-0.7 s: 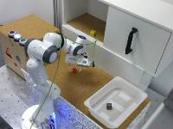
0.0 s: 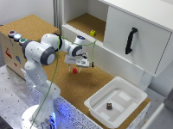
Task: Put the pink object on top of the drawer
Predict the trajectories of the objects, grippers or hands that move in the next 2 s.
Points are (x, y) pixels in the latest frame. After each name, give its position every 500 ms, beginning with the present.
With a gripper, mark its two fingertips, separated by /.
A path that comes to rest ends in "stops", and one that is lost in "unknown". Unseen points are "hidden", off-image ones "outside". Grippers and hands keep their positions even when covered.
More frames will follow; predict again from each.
pinkish-red block: (75, 71) (75, 70) (75, 69) (73, 61) (71, 52)
white robot gripper: (69, 71)/(79, 73) (72, 72)/(78, 72) (73, 70)/(78, 71) (71, 62)/(76, 62) (68, 53)/(73, 53)

